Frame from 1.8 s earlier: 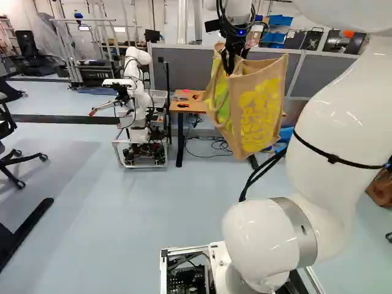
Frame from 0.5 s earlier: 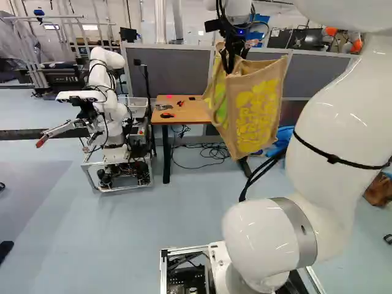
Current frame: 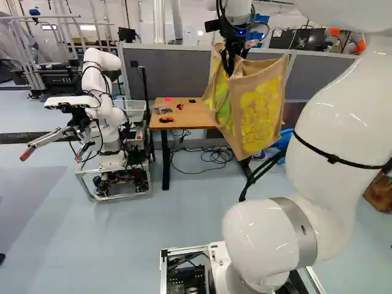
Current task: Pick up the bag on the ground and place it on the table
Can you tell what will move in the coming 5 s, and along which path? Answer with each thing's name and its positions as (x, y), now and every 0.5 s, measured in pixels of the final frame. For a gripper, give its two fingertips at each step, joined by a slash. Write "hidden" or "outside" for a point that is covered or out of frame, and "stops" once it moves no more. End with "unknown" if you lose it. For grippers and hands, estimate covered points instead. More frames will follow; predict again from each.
burlap tote bag with yellow print: (246, 104) (246, 104) (246, 104) (245, 104) (245, 104) (244, 104) (235, 105) (224, 107) (210, 107) (208, 108) (210, 112)
robot's right gripper: (231, 83)/(233, 83) (231, 83)/(233, 83) (231, 83)/(233, 83) (231, 83)/(233, 83) (231, 83)/(233, 83) (230, 83)/(232, 83) (227, 85)/(229, 85) (214, 87)/(215, 87) (201, 85)/(203, 85) (200, 88)/(202, 88) (205, 93)/(206, 93)

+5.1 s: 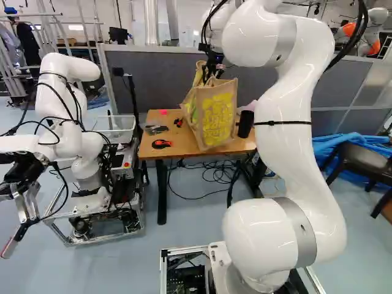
burlap tote bag with yellow print: (211, 113) (212, 114) (214, 116) stops
robot's right gripper: (205, 94)/(207, 94) (209, 98)/(210, 98) (211, 99)/(212, 100) (211, 103)/(212, 103) (206, 101)/(217, 103) (202, 94)/(223, 97) (203, 88)/(224, 92) (203, 82)/(225, 85) (204, 76)/(226, 79) stops

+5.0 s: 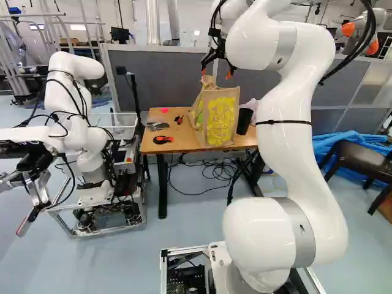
burlap tote bag with yellow print: (215, 116) (214, 113) (213, 109) (212, 105) (211, 102) (210, 100) (209, 97) (208, 95) stops

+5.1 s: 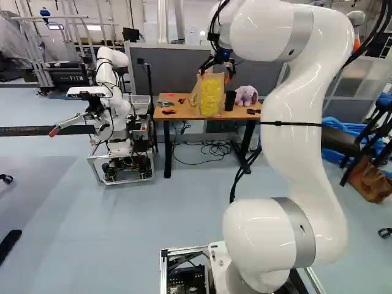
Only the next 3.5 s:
robot's right gripper: (203, 80)/(225, 83) (203, 84)/(224, 87) (202, 90)/(224, 92) (202, 99)/(225, 101) (202, 109)/(225, 110) (202, 118)/(227, 118) (202, 125)/(228, 125) (203, 130)/(229, 129)

